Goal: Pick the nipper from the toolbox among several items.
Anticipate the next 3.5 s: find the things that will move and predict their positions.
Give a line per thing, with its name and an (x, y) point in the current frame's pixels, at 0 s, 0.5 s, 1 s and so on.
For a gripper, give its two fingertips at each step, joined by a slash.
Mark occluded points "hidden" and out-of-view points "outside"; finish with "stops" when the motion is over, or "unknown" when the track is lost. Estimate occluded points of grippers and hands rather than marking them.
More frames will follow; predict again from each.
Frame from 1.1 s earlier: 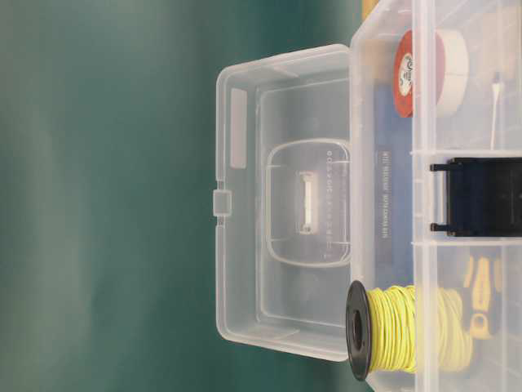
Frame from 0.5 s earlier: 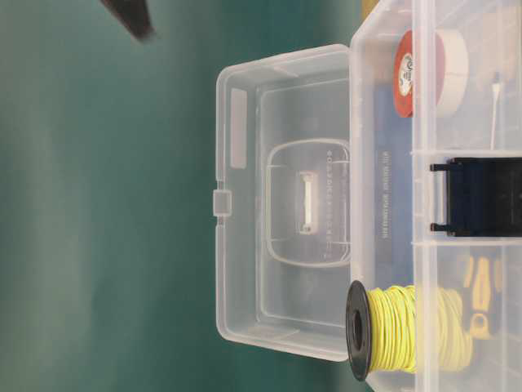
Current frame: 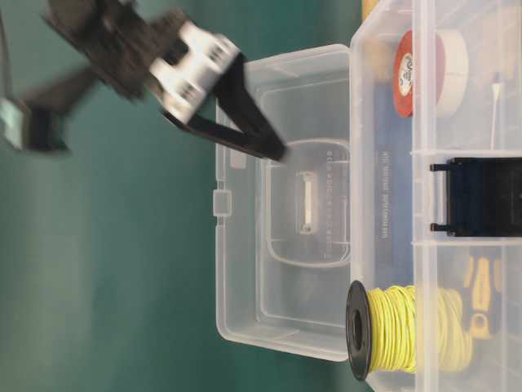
blue-handled nipper: hidden hidden hidden hidden (294, 183) (308, 176) hidden hidden
black robot gripper: (281, 161)/(286, 152) (426, 201)/(427, 194) (371, 193)/(372, 184) (316, 186)/(317, 175) (291, 176)/(293, 157) (391, 167)/(393, 138) (520, 161)/(520, 123) (520, 151)/(520, 102)

